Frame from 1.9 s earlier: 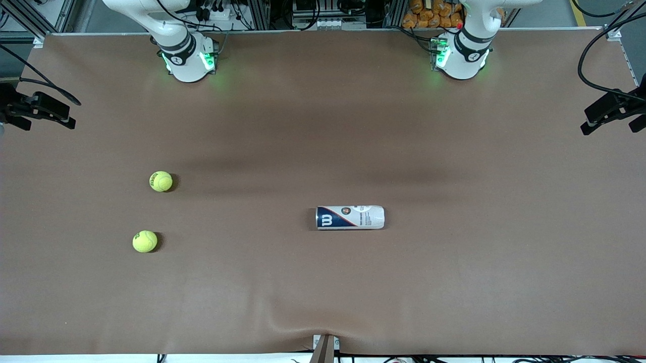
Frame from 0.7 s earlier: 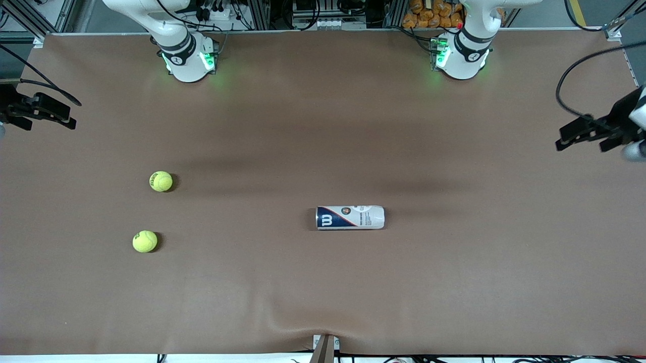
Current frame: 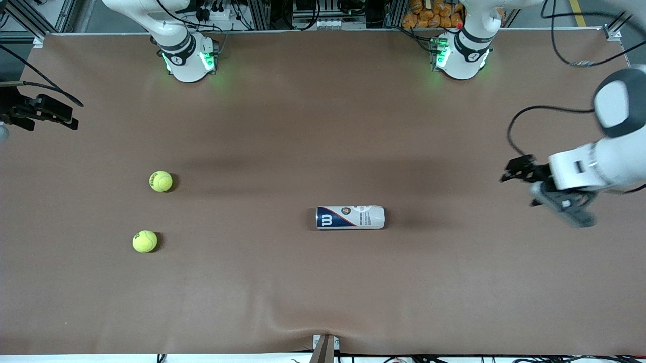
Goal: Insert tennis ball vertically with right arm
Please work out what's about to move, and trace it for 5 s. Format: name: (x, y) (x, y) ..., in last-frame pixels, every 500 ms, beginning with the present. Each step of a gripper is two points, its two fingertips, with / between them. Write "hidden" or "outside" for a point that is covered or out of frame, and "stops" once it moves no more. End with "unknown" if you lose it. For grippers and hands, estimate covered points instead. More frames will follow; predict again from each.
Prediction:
white and blue tennis ball can: (350, 218) (350, 218) (350, 218) (350, 218) (350, 218) (350, 218) (350, 216) (350, 216) (351, 221) (335, 224) (310, 223)
robot's left gripper: (503, 179)/(532, 201) (443, 206)/(459, 233) (394, 212)/(405, 241) (375, 209)/(383, 237) (370, 204)/(377, 231) (364, 199)/(369, 226) (368, 200)/(371, 226) (365, 201)/(369, 227) (366, 209)/(369, 228) (348, 213)/(354, 232) (322, 212)/(329, 232)
robot's right gripper: (36, 127)/(76, 126) (37, 127)/(77, 126) (38, 127)/(78, 126) (40, 129)/(80, 128) (48, 134)/(86, 133) (56, 139)/(93, 138) (64, 149)/(100, 148) (74, 164)/(109, 164) (81, 174)/(114, 174) (85, 185)/(118, 186) (105, 211)/(135, 212)

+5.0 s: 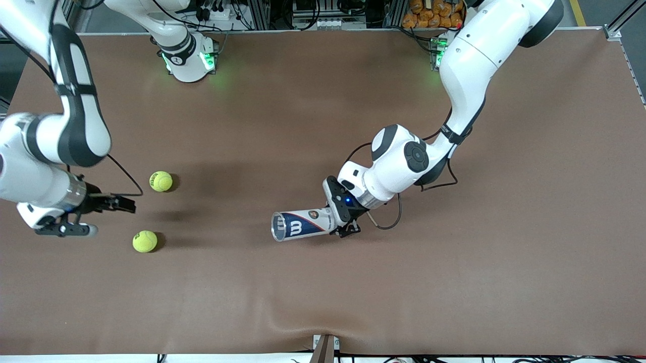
white and blue tennis ball can: (310, 223) (312, 222) (316, 220) (312, 212) (302, 200) (293, 189) (286, 180) (283, 176) stops
yellow tennis ball: (144, 241) (144, 241) (144, 241) (144, 241) (143, 242) (141, 241) (146, 237) (169, 222) (187, 199) (217, 185) (254, 169)
robot's left gripper: (323, 212)/(330, 233) (320, 211)/(328, 232) (327, 211)/(333, 233) (320, 205)/(324, 226) (306, 191)/(308, 213) (300, 184)/(301, 206) (290, 176)/(289, 197) (284, 171)/(283, 191) stops
robot's right gripper: (103, 209)/(133, 210) (123, 225)/(150, 226) (129, 237)/(156, 237) (129, 244)/(156, 245) (130, 245)/(153, 246) (134, 245)/(152, 245) (130, 245)/(151, 246) (163, 225)/(184, 230) (173, 200)/(192, 208) (205, 187)/(224, 197) (244, 167)/(262, 179)

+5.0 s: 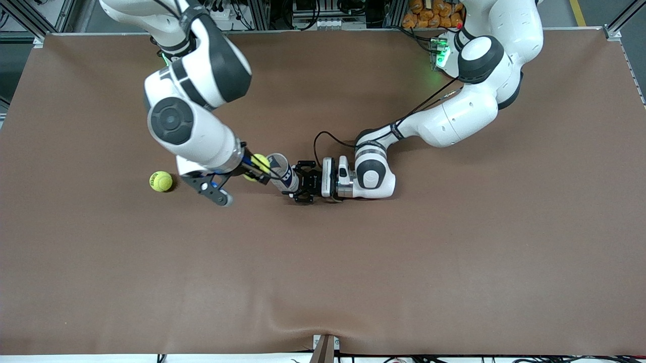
yellow tennis ball: (256, 167) (266, 164) (276, 161) (279, 168) (282, 173) stops
yellow tennis ball: (160, 181) (160, 181) (160, 181) (160, 181) (160, 181) (160, 181) (160, 181) (160, 181) (158, 180) (157, 183) (176, 184)
robot's right gripper: (246, 166)/(265, 177) (263, 152)/(281, 164) (267, 156)/(285, 168) (265, 155)/(288, 171) (246, 158)/(272, 175) (175, 167)/(203, 181) (141, 177)/(166, 187) (147, 177)/(171, 185) (148, 176)/(168, 182) (151, 180)/(167, 184) (163, 186)/(182, 189)

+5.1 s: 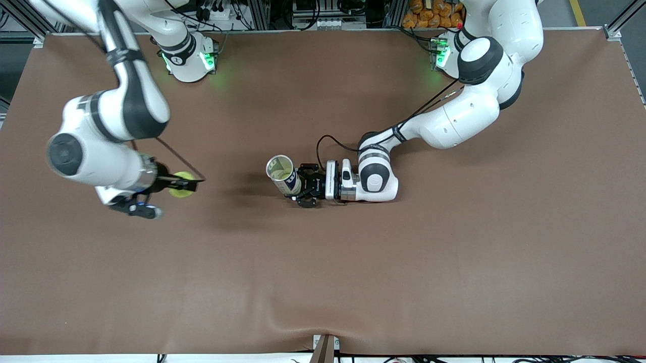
yellow tennis ball: (182, 185) (242, 173) (272, 168) (282, 167) (282, 167) (283, 167) (283, 168) (283, 172) (284, 179) (283, 174) (283, 170)
robot's left gripper: (286, 174)/(284, 195) (286, 174)/(284, 195) (286, 174)/(284, 195) (286, 174)/(284, 195) (286, 174)/(284, 195) (287, 174)/(285, 197) (289, 175)/(287, 200) (289, 176)/(288, 202) (293, 178)/(292, 204) (293, 176)/(292, 201) (304, 175)/(303, 201)
robot's right gripper: (174, 183)/(194, 187) (236, 169)/(256, 177) (269, 158)/(288, 169) (270, 156)/(292, 168) (263, 154)/(290, 168) (226, 148)/(256, 161) (175, 145)/(207, 155) (107, 144)/(140, 149) (59, 139)/(94, 140) (41, 128)/(77, 127) (12, 121)/(54, 119)

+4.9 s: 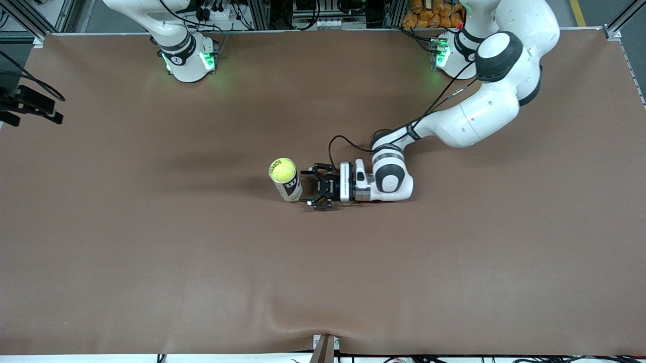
robot's left gripper: (299, 174)/(299, 200) (316, 173)/(316, 200) (330, 174)/(331, 202) (370, 187)/(372, 217) (413, 198)/(413, 229) (469, 212)/(471, 243) (496, 201)/(509, 231) (482, 182)/(511, 203) (525, 164)/(561, 170) (593, 112)/(638, 105) (588, 123)/(630, 118)
robot's right gripper: (21, 123)/(61, 120) (8, 115)/(50, 115) (19, 116)/(57, 119) (11, 120)/(51, 122) (21, 125)/(63, 125) (17, 114)/(60, 114) (23, 117)/(65, 117) (22, 117)/(64, 117) (22, 117)/(64, 117) (23, 117)/(65, 117) (28, 118)/(69, 118)

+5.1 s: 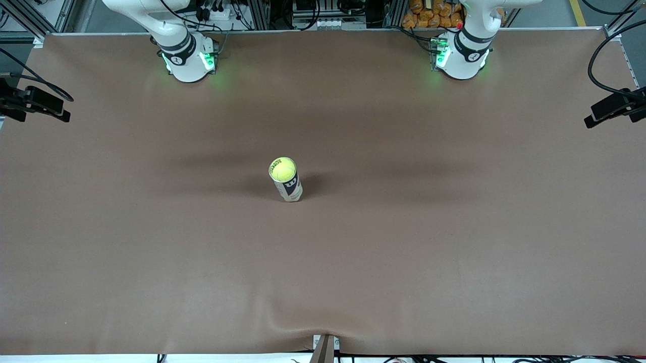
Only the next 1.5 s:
robot's left gripper: (587, 125)/(628, 119) (582, 125)/(623, 118) (579, 127)/(620, 122) (573, 127)/(615, 123)

